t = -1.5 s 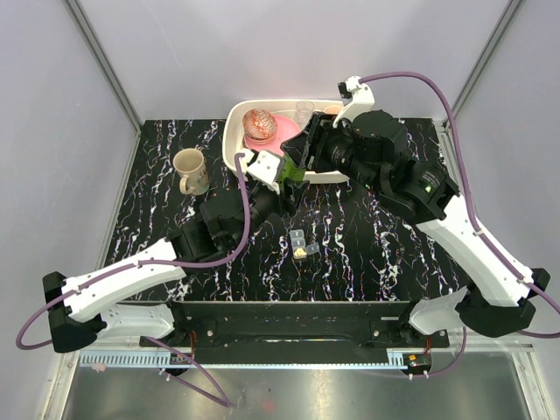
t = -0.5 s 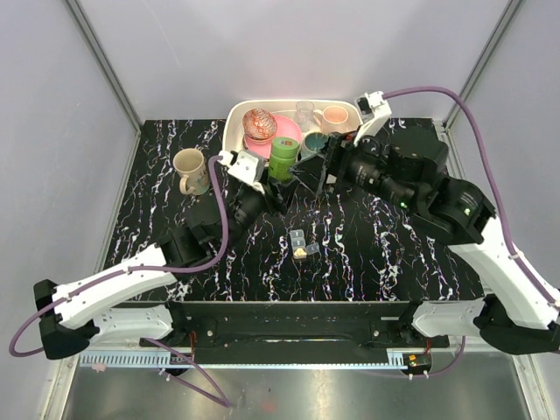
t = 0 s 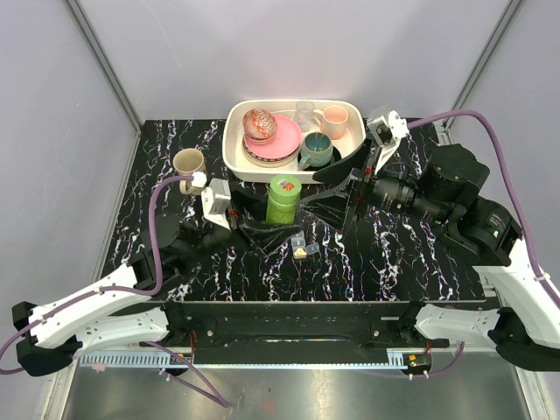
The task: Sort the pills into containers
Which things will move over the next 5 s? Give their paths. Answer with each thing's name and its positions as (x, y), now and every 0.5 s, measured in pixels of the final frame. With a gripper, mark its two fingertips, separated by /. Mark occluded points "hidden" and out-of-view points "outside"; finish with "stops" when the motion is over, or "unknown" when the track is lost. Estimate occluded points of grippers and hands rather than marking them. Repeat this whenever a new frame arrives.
green pill bottle: (283, 199) (289, 208) (295, 217) (297, 219) (297, 217) (296, 191) (293, 162) (287, 182) (293, 213) (295, 216) (292, 203)
robot's left gripper: (295, 205)/(302, 224) (308, 224)/(311, 245) (310, 227)/(312, 247) (310, 227)/(312, 247) (311, 226)/(313, 246) (304, 203)/(313, 220) (291, 161)/(309, 172) (292, 188)/(303, 205) (306, 222)/(308, 245) (310, 225)/(310, 248) (301, 192)/(311, 212)
robot's right gripper: (298, 200)/(313, 174) (303, 219)/(307, 190) (300, 217)/(304, 191) (298, 217)/(303, 188) (295, 214)/(300, 194) (293, 193)/(302, 177) (287, 145)/(304, 137) (304, 177)/(320, 153) (308, 216)/(313, 180) (304, 214)/(305, 198) (295, 183)/(302, 169)

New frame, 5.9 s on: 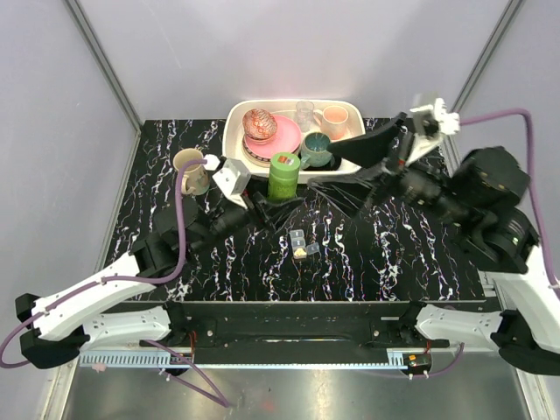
green pill bottle: (283, 177) (293, 215) (300, 218) (299, 216) (294, 179) (289, 158) (293, 193) (302, 211) (304, 213) (304, 211) (304, 208)
robot's left gripper: (290, 183)/(304, 198) (308, 219)/(310, 243) (315, 223)/(316, 246) (314, 221)/(315, 245) (302, 174)/(316, 189) (288, 166)/(305, 177) (308, 204)/(313, 225) (319, 220)/(320, 242) (320, 220)/(321, 243) (320, 221)/(321, 243) (319, 216)/(322, 237)
robot's right gripper: (309, 177)/(327, 145) (312, 209)/(320, 170) (304, 221)/(307, 184) (302, 216)/(303, 195) (293, 163)/(304, 149) (290, 156)/(315, 133) (314, 205)/(324, 166) (301, 215)/(306, 181) (296, 214)/(300, 185) (298, 212)/(301, 185) (297, 206)/(301, 185)

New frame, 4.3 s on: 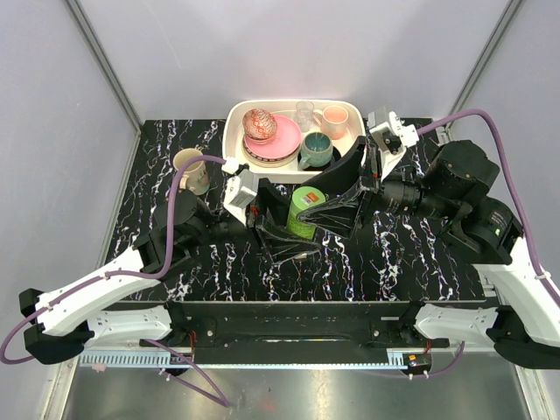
green pill bottle: (304, 213) (304, 209) (296, 180) (290, 176) (298, 206) (302, 222) (298, 219) (286, 193) (280, 183) (281, 184) (317, 198)
robot's left gripper: (320, 221)/(321, 243) (320, 220)/(321, 243) (303, 190)/(315, 206) (293, 185)/(308, 199) (315, 219)/(320, 239) (317, 229)/(318, 252) (315, 228)/(316, 251) (296, 198)/(308, 214) (283, 190)/(298, 203) (287, 194)/(301, 208) (269, 199)/(297, 218)
robot's right gripper: (297, 212)/(301, 184) (298, 210)/(301, 188) (285, 174)/(297, 160) (276, 165)/(296, 146) (314, 202)/(322, 164) (303, 227)/(303, 192) (299, 219)/(300, 198) (280, 184)/(289, 167) (277, 191)/(295, 172) (271, 194)/(284, 183) (299, 191)/(315, 184)

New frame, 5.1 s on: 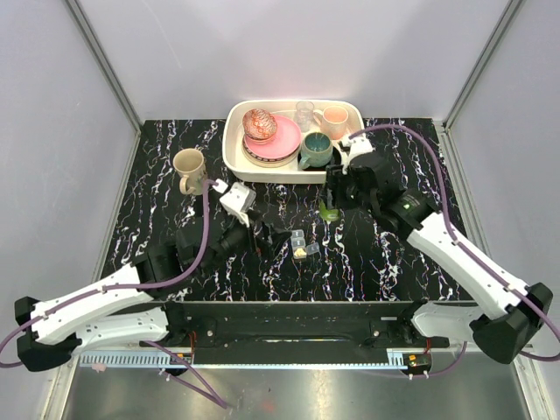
green pill bottle: (331, 204) (351, 210) (351, 208) (351, 208) (351, 208) (351, 208) hidden (351, 208) stops
robot's left gripper: (263, 214)/(290, 231) (252, 229)/(278, 242) (253, 233)/(278, 246) (253, 234)/(278, 246) (251, 234)/(275, 246) (248, 235)/(272, 245) (236, 242)/(262, 246) (232, 242)/(257, 244) stops
robot's right gripper: (321, 194)/(338, 191) (346, 202)/(362, 204) (348, 200)/(363, 202) (345, 201)/(362, 202) (340, 201)/(366, 203) (341, 163)/(372, 164) (280, 205)/(307, 198) (281, 233)/(306, 229) (288, 245)/(309, 242) stops

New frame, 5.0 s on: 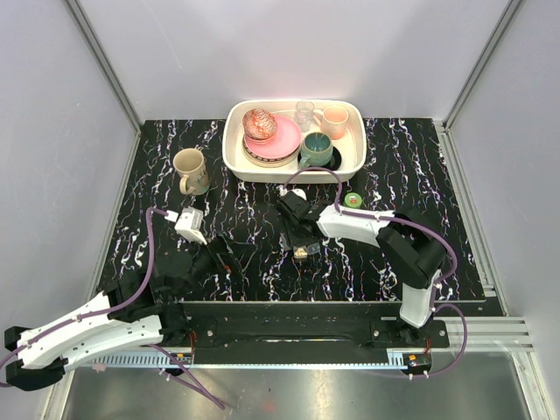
small clear pill organizer: (301, 245) (302, 244) (302, 244) (302, 244) (305, 247) (307, 250) stops

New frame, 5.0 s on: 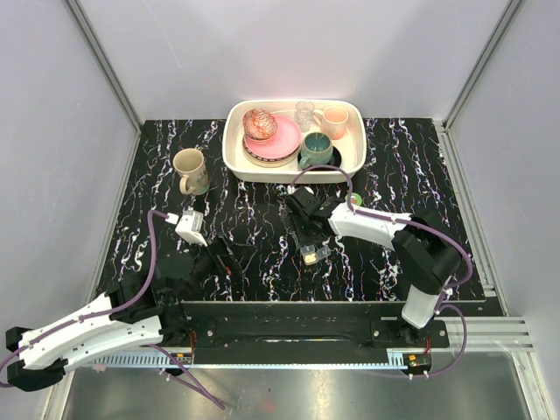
robot's left gripper: (231, 245)/(255, 247) (231, 245)/(255, 247) (229, 245)/(252, 246) (226, 246)/(250, 247) (226, 248)/(250, 249) (240, 245)/(265, 252) (271, 232)/(294, 245) (286, 235)/(303, 248) (289, 238)/(304, 251) stops
robot's right gripper: (299, 246)/(311, 242) (299, 249)/(310, 246) (297, 251)/(308, 246) (290, 256)/(304, 249) (284, 244)/(302, 236) (307, 237)/(327, 235) (326, 249)/(342, 251) stops

